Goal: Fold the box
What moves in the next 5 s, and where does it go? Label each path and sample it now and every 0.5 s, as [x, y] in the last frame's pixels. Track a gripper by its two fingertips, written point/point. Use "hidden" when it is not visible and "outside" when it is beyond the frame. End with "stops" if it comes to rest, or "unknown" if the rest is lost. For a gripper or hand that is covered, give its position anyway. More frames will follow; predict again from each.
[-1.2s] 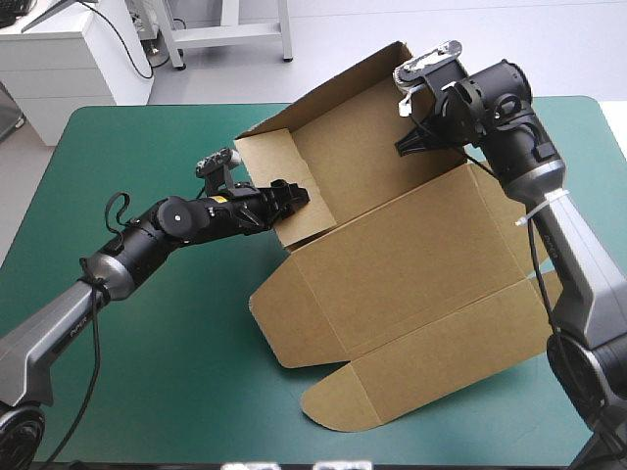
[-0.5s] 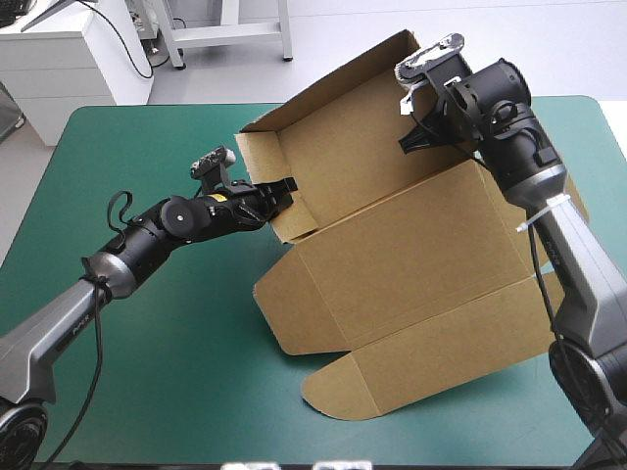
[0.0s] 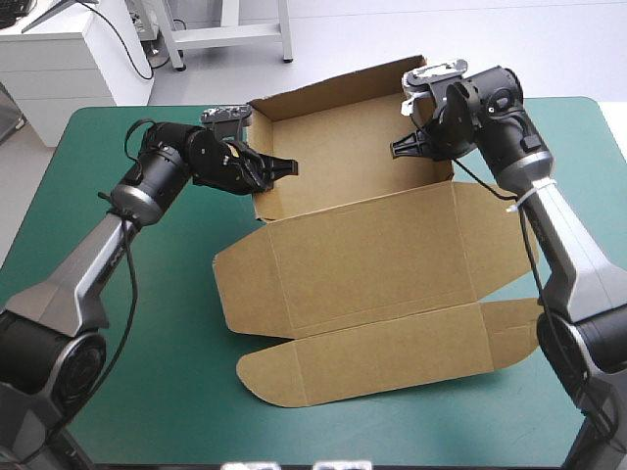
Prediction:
brown cardboard box: [372, 241] [360, 286] [353, 306] [351, 308] [351, 307] [351, 307] [351, 307] [351, 307] [357, 303] [460, 257] [522, 236]
left gripper: [262, 184]/[268, 186] [266, 209]/[272, 211] [269, 224]/[277, 224] [262, 224]/[285, 226] [250, 200]/[283, 203] [222, 161]/[262, 163] [204, 193]/[237, 204] [186, 327]/[199, 363] [170, 365]/[179, 421] [165, 366]/[176, 425] [163, 364]/[175, 423]
right gripper: [435, 157]/[443, 155] [430, 208]/[438, 208] [427, 234]/[435, 234] [414, 242]/[439, 239] [415, 224]/[451, 223] [417, 212]/[457, 212] [418, 222]/[458, 222] [410, 237]/[447, 238] [420, 229]/[433, 227] [538, 192]/[547, 191] [604, 173]/[622, 175]

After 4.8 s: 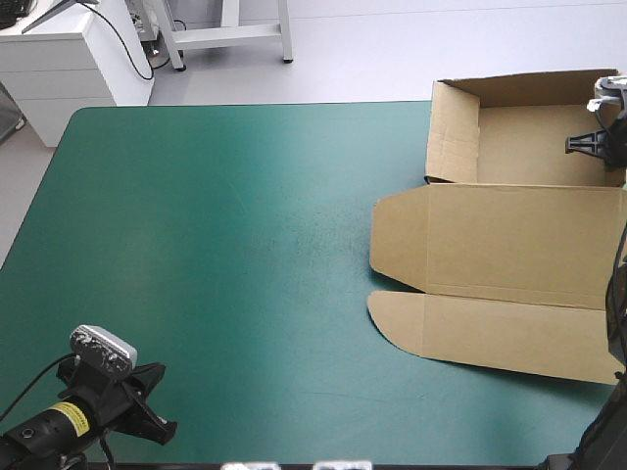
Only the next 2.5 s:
brown cardboard box: [523, 228] [521, 245] stops
right gripper: [609, 169]/[619, 169] [597, 178]/[625, 182] [555, 161]/[587, 158] [514, 166]/[547, 152] [484, 281]/[507, 235] [483, 377]/[507, 319]

